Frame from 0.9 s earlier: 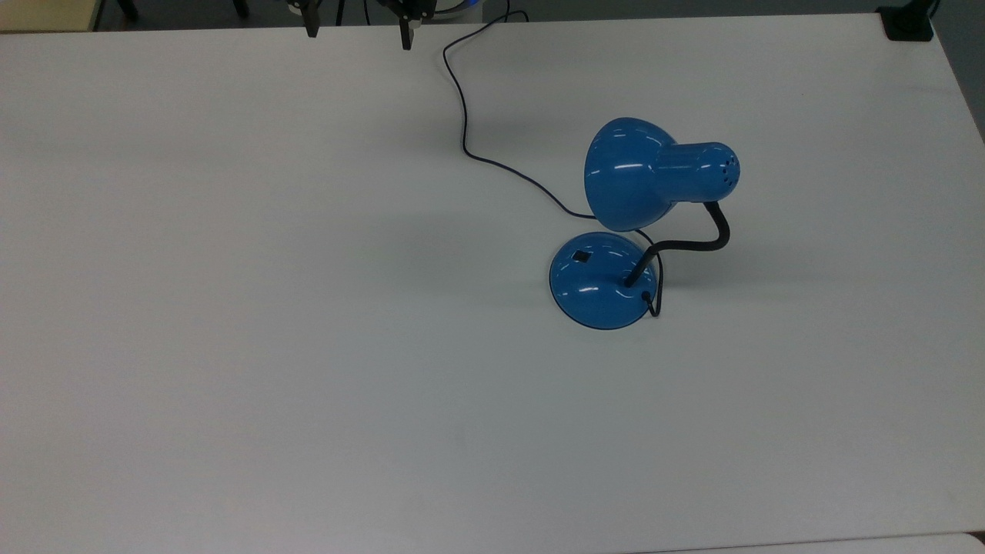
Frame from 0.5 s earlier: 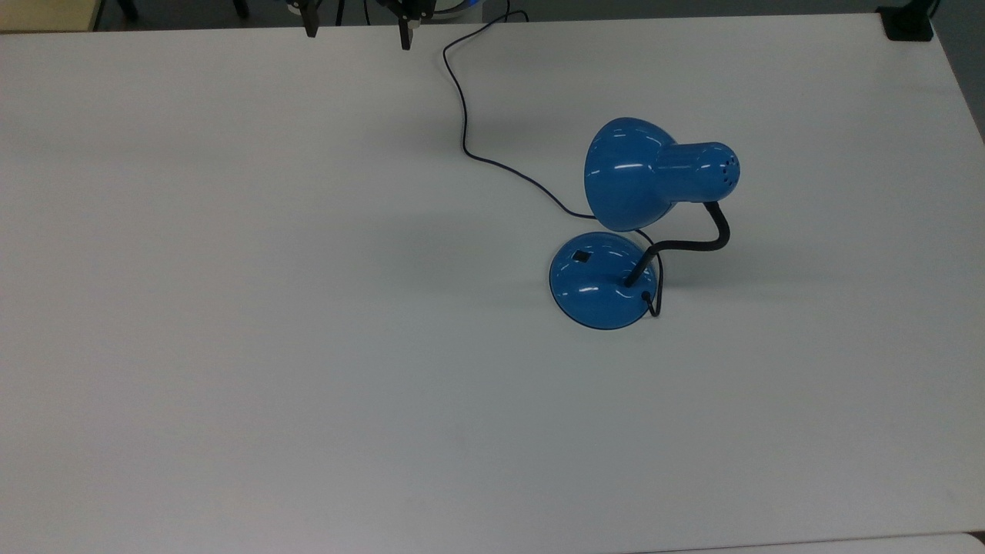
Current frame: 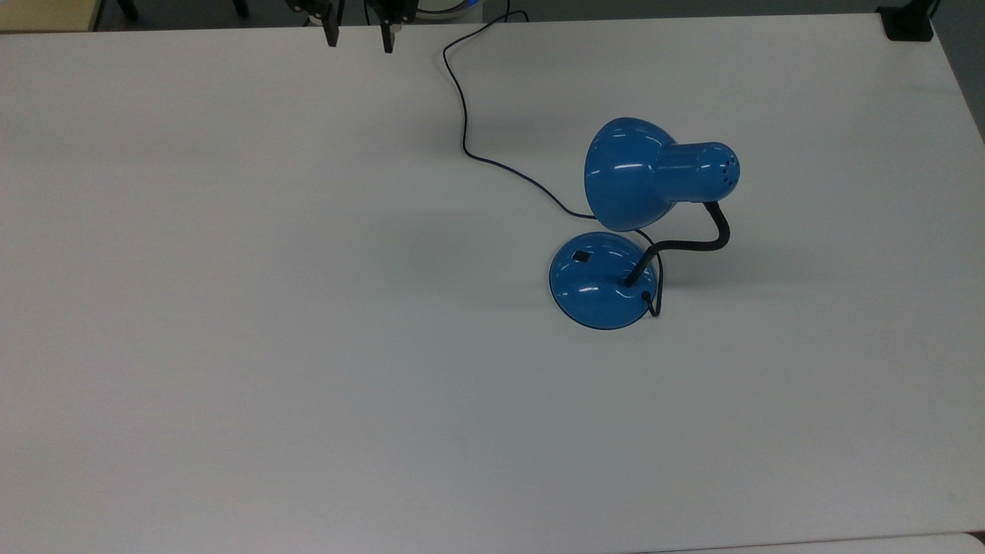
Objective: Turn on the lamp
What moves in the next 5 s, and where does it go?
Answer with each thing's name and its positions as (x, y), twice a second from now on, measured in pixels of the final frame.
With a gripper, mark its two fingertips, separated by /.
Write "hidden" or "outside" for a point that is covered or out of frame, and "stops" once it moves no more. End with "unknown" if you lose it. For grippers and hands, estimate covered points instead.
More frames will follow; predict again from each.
gripper: (338, 38)/(389, 43) (364, 43)/(365, 43) (396, 67)/(397, 67) (473, 145)/(474, 145) (520, 211)/(521, 211) (559, 237)/(560, 236) (575, 253)/(575, 253) (580, 259)/(580, 259) (586, 261)/(587, 261) stops

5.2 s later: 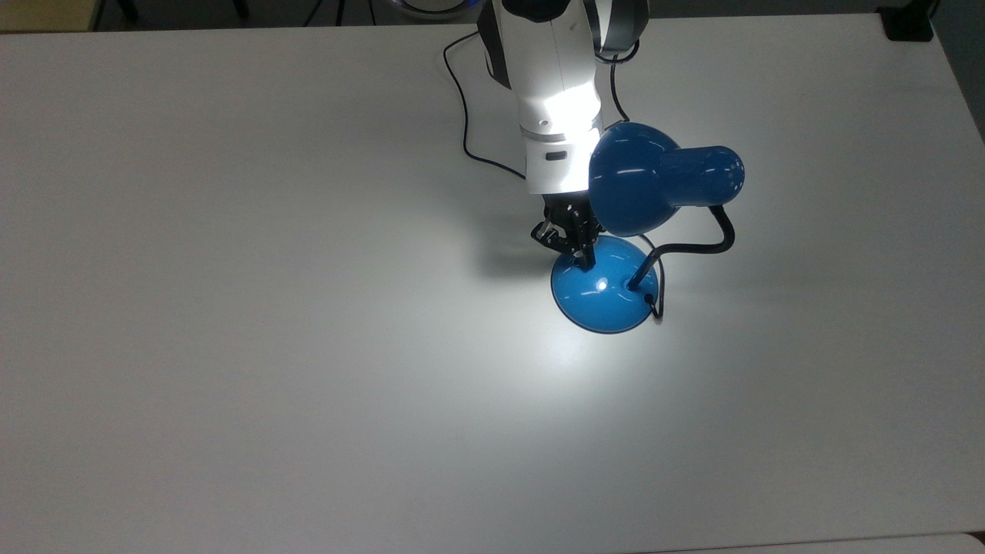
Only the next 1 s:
gripper: (587, 267)/(587, 267) (519, 220)/(519, 219) (417, 153)/(418, 153)

